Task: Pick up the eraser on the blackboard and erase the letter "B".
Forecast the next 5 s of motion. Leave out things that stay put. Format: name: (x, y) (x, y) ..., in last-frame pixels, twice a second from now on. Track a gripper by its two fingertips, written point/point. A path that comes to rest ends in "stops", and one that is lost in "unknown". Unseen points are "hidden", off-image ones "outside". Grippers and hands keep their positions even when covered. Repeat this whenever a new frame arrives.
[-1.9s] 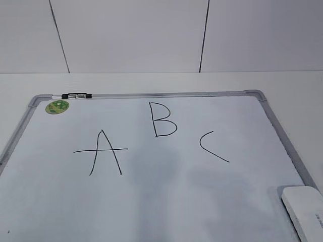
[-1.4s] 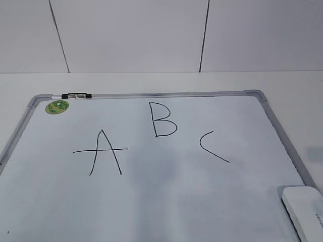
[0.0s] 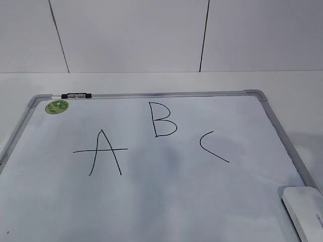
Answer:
robot's left gripper: outside/(5, 120) (14, 135)/(26, 136) (19, 137)/(30, 138) (16, 138)/(27, 138) (20, 145)/(31, 145) (24, 145)/(28, 145) stops
robot's right gripper: outside outside outside outside outside outside outside outside (301, 226)/outside (296, 224)/outside (292, 226)/outside

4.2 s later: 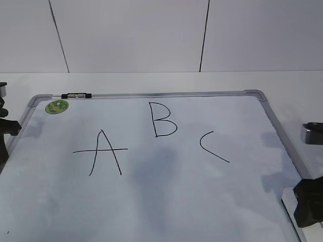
white eraser: (310, 218) (310, 218) (312, 220) (314, 222) (311, 196) (283, 137) (225, 127) (164, 123) (155, 124) (156, 123) (173, 112)
robot's right gripper: (300, 225)/outside (293, 224)/outside (291, 227)/outside (296, 228)/outside (296, 201)/outside (257, 132)/(289, 135) (181, 96)/(207, 95) (139, 117)/(162, 113) (136, 123)/(158, 118) (139, 123)/(160, 117) (154, 113)/(174, 107)

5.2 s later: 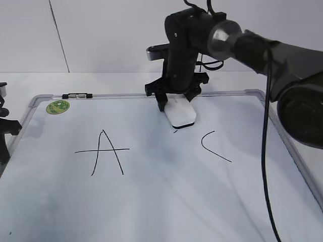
white eraser: (178, 109) (181, 108) (161, 117) (152, 119) (156, 112) (161, 109) (168, 108) (179, 90) (182, 98) (175, 123) (174, 120)
robot's right gripper: (164, 109)/(184, 104) (164, 109)/(185, 104) (135, 120)/(156, 113) (132, 119)/(154, 114) (137, 115)/(159, 113) (151, 108)/(172, 107) (158, 106)/(179, 103) (173, 85)/(194, 80) (161, 90)/(184, 85) (145, 129)/(166, 120) (144, 128)/(164, 118)

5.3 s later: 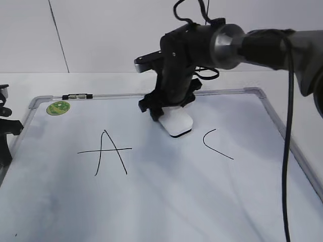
white eraser: (173, 118) (175, 120) (176, 122) (167, 126) (162, 124) (178, 118) (195, 113) (163, 113) (146, 125) (167, 119) (196, 101)
robot's right gripper: (159, 117)/(178, 109) (186, 107)/(205, 102) (159, 120)/(178, 115) (149, 123)/(170, 117) (143, 119)/(163, 113) (157, 114)/(177, 108) (181, 108)/(202, 104) (148, 100)/(169, 95) (124, 127)/(146, 118) (145, 118)/(164, 107) (184, 104)/(204, 97)

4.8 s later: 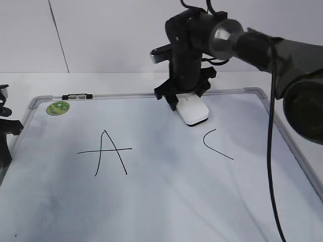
white eraser: (190, 107) (207, 86) (257, 82) (269, 103) (268, 120) (266, 124) (267, 124) (269, 125) (276, 114) (284, 129) (280, 139)
robot's right gripper: (177, 107)/(197, 98) (192, 83)/(213, 77) (237, 79)/(263, 76) (250, 109)/(277, 105) (251, 118)/(275, 116) (249, 120)/(273, 119) (250, 120)/(273, 119) (252, 124)/(276, 123) (256, 110)/(282, 109) (266, 127)/(292, 126) (260, 132)/(285, 131)

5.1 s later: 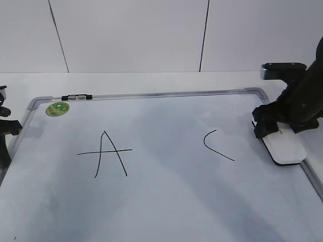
robot's left gripper: (27, 153)/(29, 153) (27, 153)/(29, 153) (27, 153)/(29, 153) (27, 153)/(29, 153) (27, 152)/(29, 152) (27, 149)/(29, 149) (30, 142)/(32, 142) (23, 139)/(35, 140) (13, 122)/(27, 123) outside outside
robot's right gripper: (259, 134)/(285, 132) (260, 135)/(285, 133) (258, 135)/(286, 133) (263, 115)/(292, 113) (270, 98)/(299, 96) (269, 98)/(298, 96) (269, 98)/(298, 97) (269, 98)/(298, 97) (269, 98)/(298, 97) (276, 92)/(307, 92) outside

